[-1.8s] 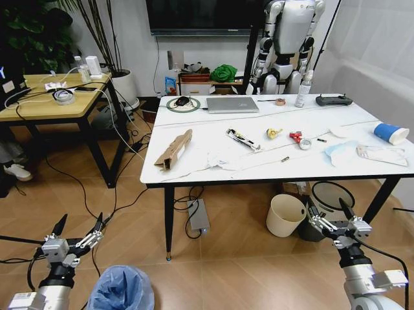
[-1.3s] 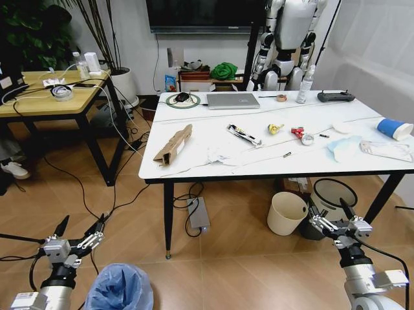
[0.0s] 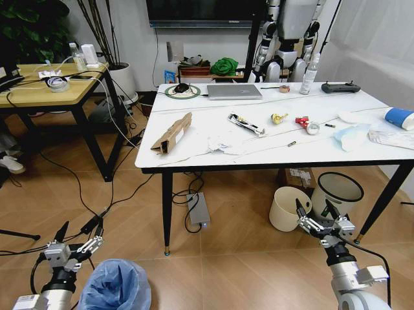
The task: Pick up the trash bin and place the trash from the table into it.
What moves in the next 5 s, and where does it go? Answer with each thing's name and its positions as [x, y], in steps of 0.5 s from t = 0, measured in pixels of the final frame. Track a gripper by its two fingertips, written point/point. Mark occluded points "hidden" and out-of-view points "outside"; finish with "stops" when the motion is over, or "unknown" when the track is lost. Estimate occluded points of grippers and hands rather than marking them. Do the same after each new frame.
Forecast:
trash bin with blue liner: [115, 290] [113, 288] [111, 287] [109, 285] [107, 284] [105, 282] [103, 281] [102, 280] stops
brown cardboard piece: [172, 133] [171, 128] [170, 123] [170, 117] [169, 111] [168, 105] [168, 99] [167, 93] [166, 89] stops
crumpled white paper: [226, 144] [226, 139] [227, 134] [227, 128] [228, 122] [228, 116] [229, 110] [230, 105] [230, 100] stops
long black and white wrapper: [246, 125] [247, 120] [248, 115] [249, 110] [250, 104] [251, 99] [252, 93] [254, 88] [254, 84] stops
robot's left gripper: [70, 224]/[101, 221] [73, 223]/[103, 220] [70, 225]/[100, 222] [68, 228]/[99, 226] [69, 228]/[99, 225] [69, 228]/[99, 225] [71, 228]/[101, 225] [69, 230]/[100, 227] [68, 231]/[98, 229] [52, 236]/[85, 233] [17, 255]/[51, 248]
robot's right gripper: [324, 202]/[299, 203] [328, 206]/[302, 207] [317, 209]/[292, 209] [315, 211]/[290, 211] [314, 210]/[289, 211] [311, 210]/[287, 211] [311, 212]/[286, 213] [308, 212]/[284, 213] [306, 212]/[282, 214] [306, 212]/[282, 213] [295, 214]/[272, 214]

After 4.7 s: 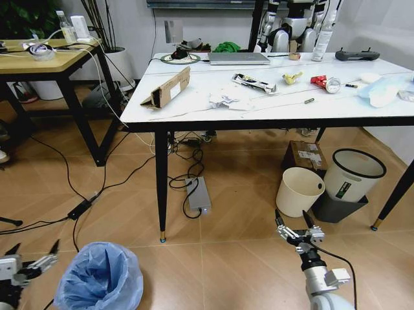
trash bin with blue liner: [100, 278] [100, 278] [100, 278] [100, 278] [100, 278] [100, 279] [113, 275] [134, 268] [156, 262] [162, 259] [165, 258]
brown cardboard piece: [166, 88] [166, 88] [166, 88] [166, 88] [166, 88] [166, 88] [166, 88] [166, 89] [166, 89] [167, 94] [168, 101]
crumpled white paper: [230, 99] [230, 99] [230, 99] [230, 99] [230, 99] [230, 99] [230, 100] [230, 100] [230, 101] [230, 106] [229, 112]
long black and white wrapper: [254, 83] [254, 83] [254, 83] [254, 83] [254, 83] [254, 83] [254, 84] [254, 84] [254, 85] [253, 89] [252, 95]
robot's left gripper: [25, 245]/[60, 240] [33, 257]/[63, 250] [50, 267]/[78, 261] [53, 283]/[81, 278] [55, 284]/[81, 280] [66, 282]/[77, 280] [76, 280]/[76, 280] [108, 262]/[108, 262] [129, 245]/[129, 245] [132, 242]/[132, 242] [135, 243]/[135, 243]
robot's right gripper: [302, 212]/[279, 212] [297, 214]/[274, 214] [300, 215]/[276, 215] [299, 216]/[275, 216] [297, 216]/[274, 216] [298, 216]/[274, 216] [298, 217]/[274, 217] [295, 217]/[272, 218] [298, 220]/[274, 221] [299, 221]/[275, 223] [302, 220]/[277, 221]

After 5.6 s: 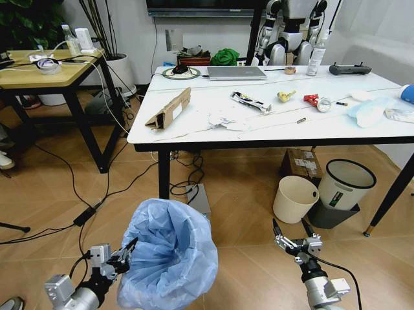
trash bin with blue liner: [168, 256] [170, 256] [172, 255] [173, 256] [173, 256] [174, 257] [174, 257] [174, 257] [174, 257] [170, 256] [154, 257]
brown cardboard piece: [169, 108] [170, 115] [171, 120] [171, 125] [172, 130] [173, 135] [173, 139] [173, 143] [174, 148] [175, 152] [175, 152]
crumpled white paper: [228, 119] [228, 125] [227, 131] [226, 136] [226, 141] [225, 146] [225, 150] [224, 154] [224, 159] [224, 163] [224, 163]
long black and white wrapper: [251, 102] [250, 108] [249, 113] [248, 117] [247, 121] [247, 126] [246, 130] [245, 134] [244, 138] [243, 142] [243, 143]
robot's left gripper: [136, 240]/[136, 240] [138, 241]/[138, 241] [139, 240]/[139, 240] [140, 240]/[140, 240] [140, 241]/[140, 241] [141, 242]/[141, 242] [140, 243]/[140, 243] [140, 242]/[140, 242] [141, 242]/[141, 242] [137, 241]/[137, 241] [119, 243]/[119, 243]
robot's right gripper: [300, 220]/[276, 222] [299, 221]/[275, 222] [299, 222]/[275, 223] [299, 221]/[275, 223] [297, 222]/[273, 224] [298, 223]/[273, 224] [303, 217]/[277, 219] [306, 215]/[280, 217] [306, 214]/[279, 217] [304, 214]/[279, 217] [294, 189]/[270, 192]

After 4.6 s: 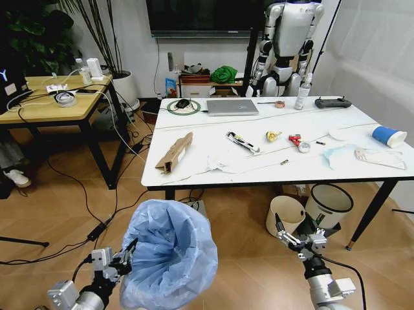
trash bin with blue liner: [169, 256] [150, 258] [139, 259] [126, 257] [114, 256] [116, 255] [119, 255] [125, 255] [146, 251] [148, 261] [143, 263]
brown cardboard piece: [175, 152] [175, 152] [175, 152] [175, 152] [175, 152] [175, 152] [166, 150] [159, 147] [162, 138] [120, 177] [108, 207]
robot's left gripper: [136, 241]/[136, 241] [118, 244]/[118, 244] [104, 248]/[105, 248] [85, 249]/[85, 249] [76, 248]/[76, 248] [77, 247]/[77, 247] [77, 246]/[78, 246] [85, 246]/[85, 246] [109, 242]/[110, 242] [110, 256]/[110, 256] [105, 261]/[105, 261]
robot's right gripper: [304, 214]/[278, 217] [293, 184]/[268, 186] [250, 152]/[228, 151] [211, 140]/[190, 138] [187, 152]/[166, 149] [181, 158]/[162, 156] [174, 160]/[166, 160] [171, 154]/[171, 154] [184, 148]/[184, 148] [158, 187]/[158, 187] [127, 230]/[126, 231]

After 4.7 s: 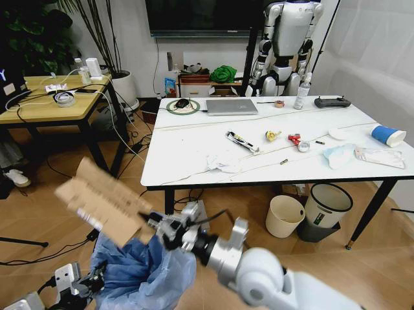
trash bin with blue liner: [144, 265] [143, 261] [141, 258] [139, 257] [140, 256] [143, 256] [144, 254] [144, 253] stops
brown cardboard piece: [106, 203] [108, 210] [109, 216] [110, 224] [122, 234] [146, 247] [146, 244] [146, 243] [146, 243] stops
crumpled white paper: [224, 163] [224, 163] [224, 163] [224, 163] [224, 163] [224, 163] [224, 163] [224, 163] [202, 164] [179, 165] [149, 183]
robot's left gripper: [105, 263]/[105, 263] [105, 259]/[105, 259] [102, 253]/[102, 253] [100, 252]/[100, 252] [101, 251]/[102, 251] [105, 252]/[105, 252] [106, 249]/[106, 249] [107, 247]/[107, 247] [107, 246]/[108, 246] stops
robot's right gripper: [143, 215]/[142, 215] [123, 232]/[123, 232] [145, 221]/[145, 221] [140, 233]/[140, 233] [150, 228]/[140, 236] [174, 191]/[152, 203] [232, 146]/[211, 148] [229, 157]/[209, 159] [225, 160]/[216, 161] [217, 157]/[217, 157] [157, 176]/[157, 176]

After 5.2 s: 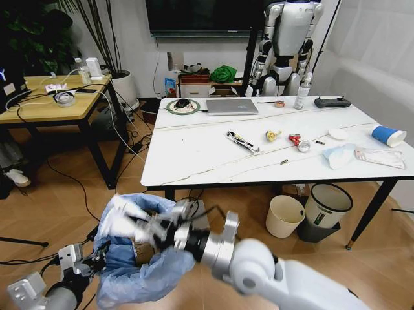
crumpled white paper: [123, 218] [126, 236] [128, 250] [130, 249] [131, 248] [132, 248] [132, 248] [132, 248] [131, 246] [130, 248] [129, 251]
long black and white wrapper: [243, 143] [243, 143] [243, 143] [243, 143] [243, 143] [243, 143] [243, 142] [245, 140] [193, 138] [172, 165] [151, 192]
robot's right gripper: [133, 210]/[133, 210] [137, 229]/[132, 235] [158, 204]/[141, 218] [222, 137]/[201, 141] [256, 135]/[238, 139] [261, 147]/[245, 150] [255, 148]/[249, 149] [252, 147]/[252, 147] [210, 153]/[210, 153] [182, 208]/[182, 208] [155, 226]/[155, 227]

